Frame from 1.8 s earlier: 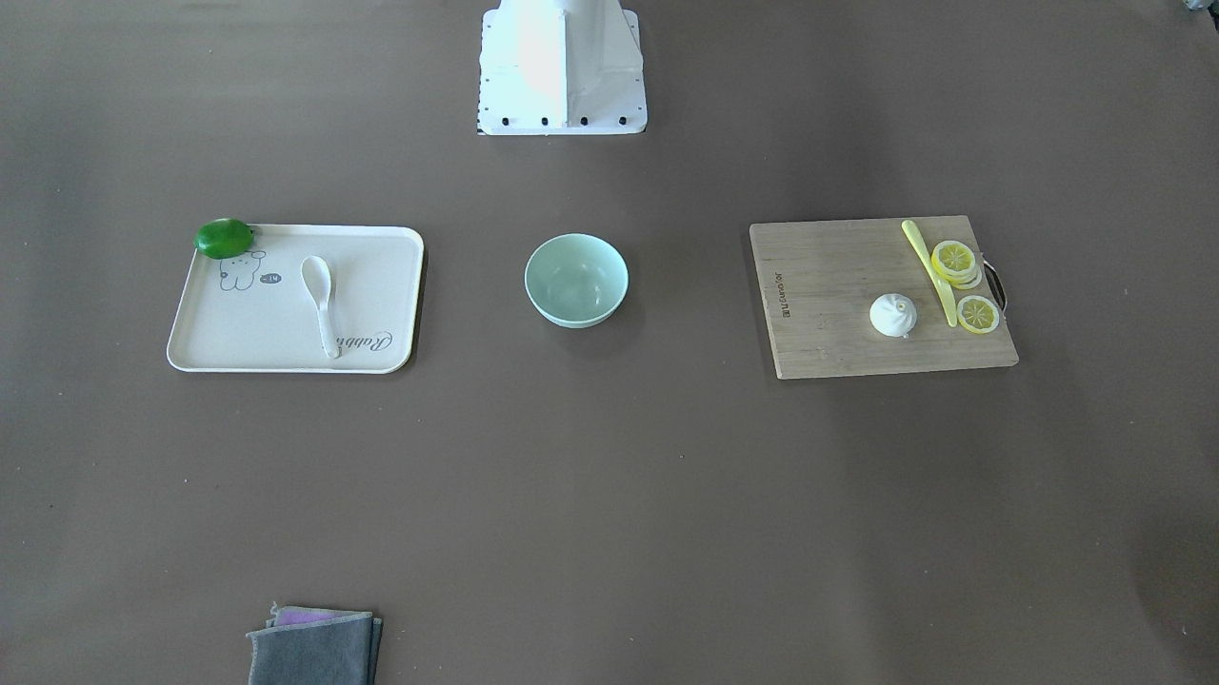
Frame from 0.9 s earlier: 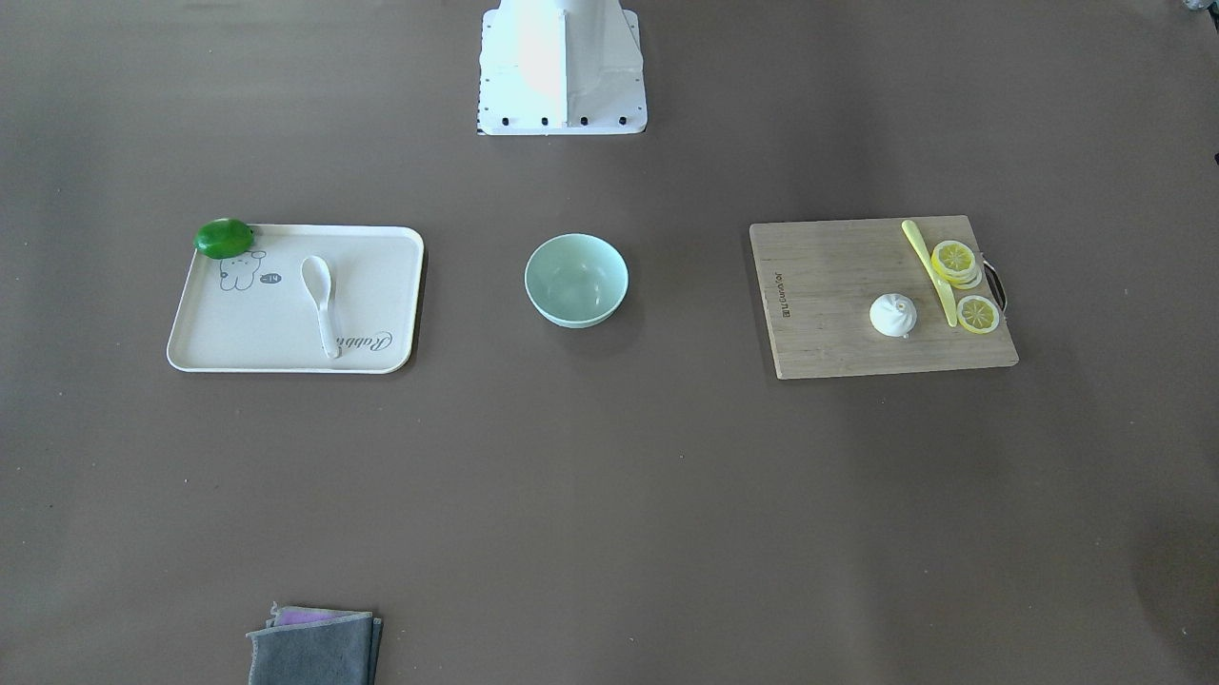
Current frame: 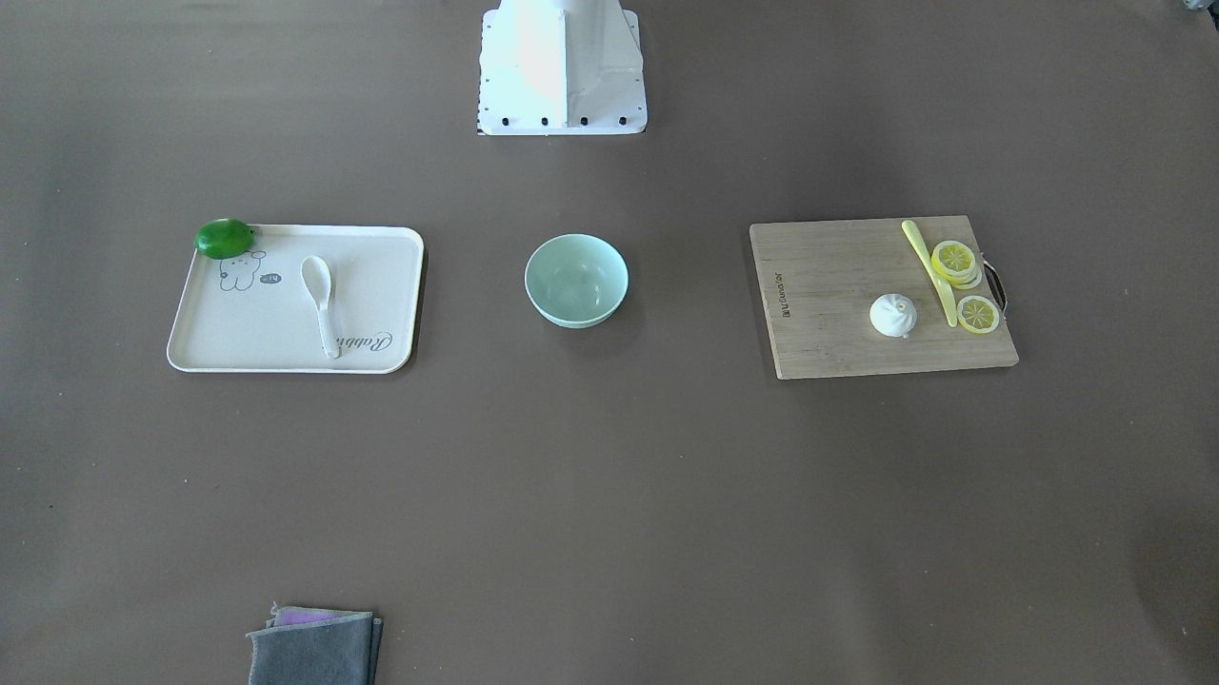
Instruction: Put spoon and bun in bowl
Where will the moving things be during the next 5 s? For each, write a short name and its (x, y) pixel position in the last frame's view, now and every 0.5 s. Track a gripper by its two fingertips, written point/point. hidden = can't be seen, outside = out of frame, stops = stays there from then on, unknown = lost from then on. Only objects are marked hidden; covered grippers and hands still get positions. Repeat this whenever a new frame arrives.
white ceramic spoon: (322, 303) (322, 303) (322, 303) (322, 303) (322, 303) (322, 303) (322, 303) (322, 303) (330, 301) (387, 294) (444, 286)
robot's left gripper: outside outside outside/(1188, 230) (1208, 279)/(1130, 239) (1200, 280)/(1123, 239) stops
robot's right gripper: outside outside (39, 296)/outside (205, 313)/(125, 347) (303, 304)/(232, 331) (340, 294)/(277, 315) (342, 299)/(301, 313) (340, 302)/(307, 313) (338, 307)/(312, 316) (344, 311)/(329, 317) (419, 305)/(403, 307)

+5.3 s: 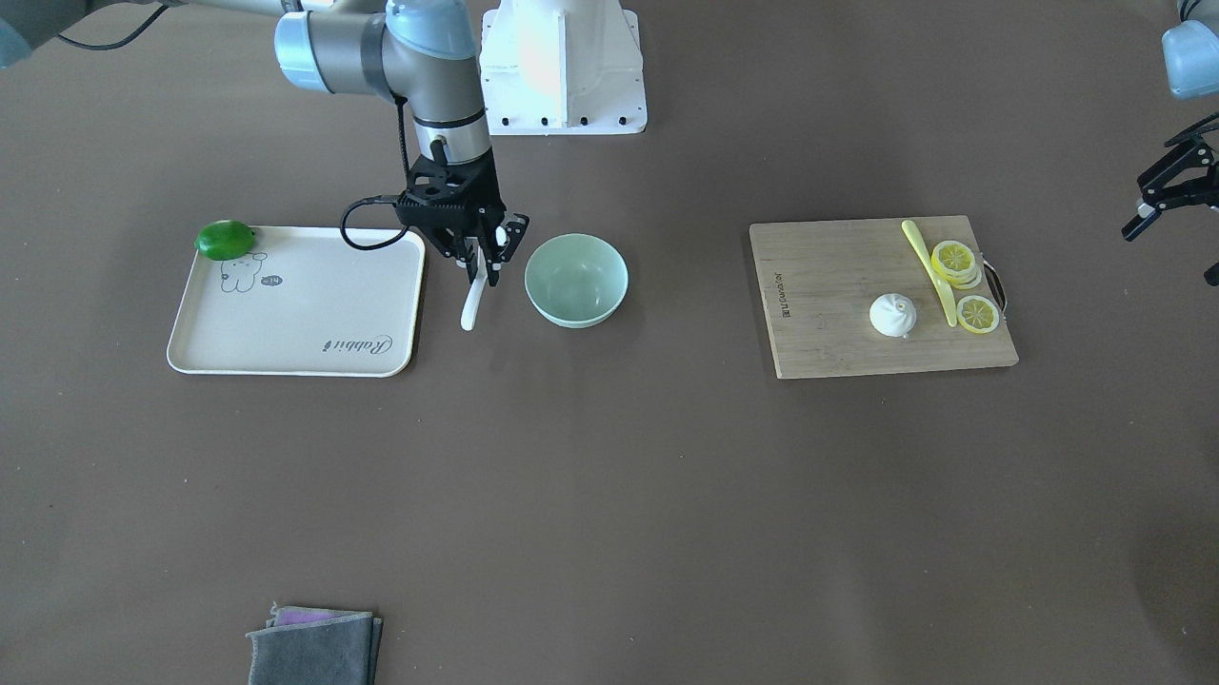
white ceramic spoon: (476, 282) (518, 291) (561, 301) stops
white steamed bun: (893, 316) (893, 316) (893, 316) (893, 316) (893, 316) (893, 316) (863, 312) (828, 308) (715, 291) (620, 288) (593, 292)
robot's left gripper: (1196, 279)/(1120, 238) (1190, 279)/(1116, 239) (1188, 279)/(1113, 238) (1130, 281)/(1061, 243) (994, 303)/(929, 275) (926, 313)/(878, 296) (906, 317)/(885, 309) (858, 305)/(851, 302) (716, 291)/(711, 289) (610, 276)/(605, 274) (605, 269)/(564, 251)
robot's right gripper: (490, 285)/(475, 284) (570, 279)/(555, 274) (581, 294)/(558, 286) (590, 284)/(521, 271) (457, 294)/(375, 296) (341, 302)/(251, 315) (328, 302)/(237, 318) (318, 304)/(227, 320) (239, 312)/(145, 335) (127, 305)/(31, 339) (84, 298)/outside

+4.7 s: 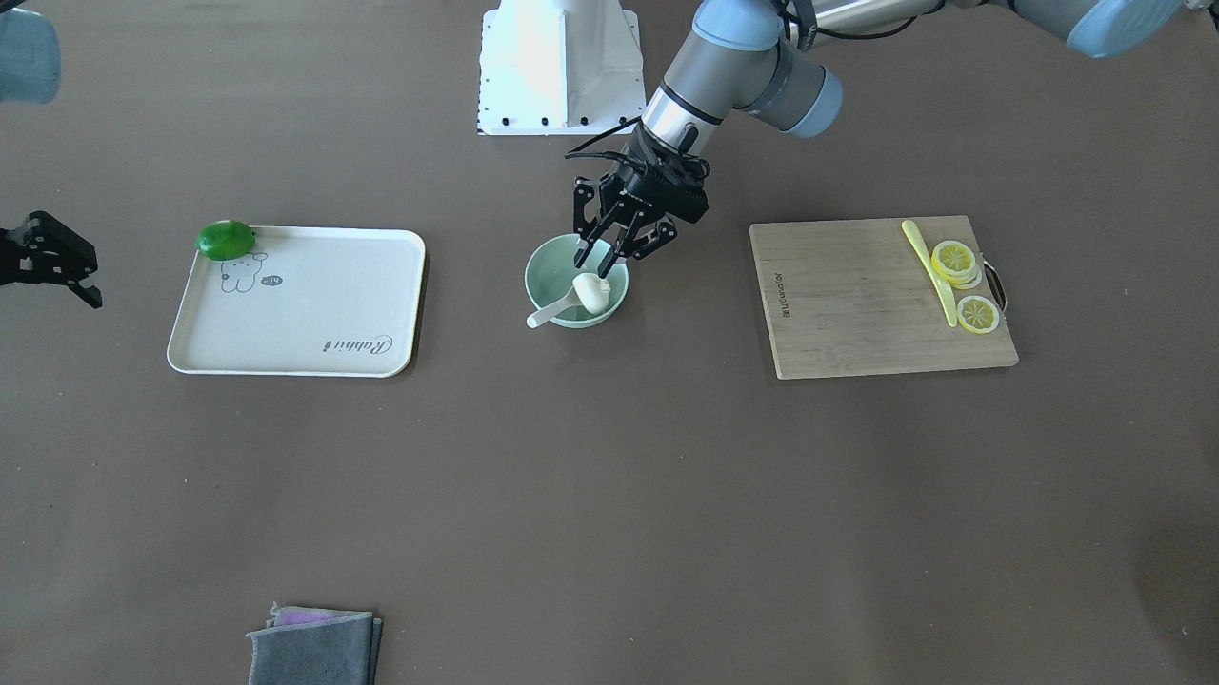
robot's left gripper: (597, 273)/(585, 268) (613, 260)/(554, 233) (690, 277)/(628, 250) (881, 315)/(813, 284) (1160, 318)/(1077, 286) outside outside outside outside stops
robot's right gripper: (99, 302)/(3, 339) (70, 294)/outside outside outside outside outside stops

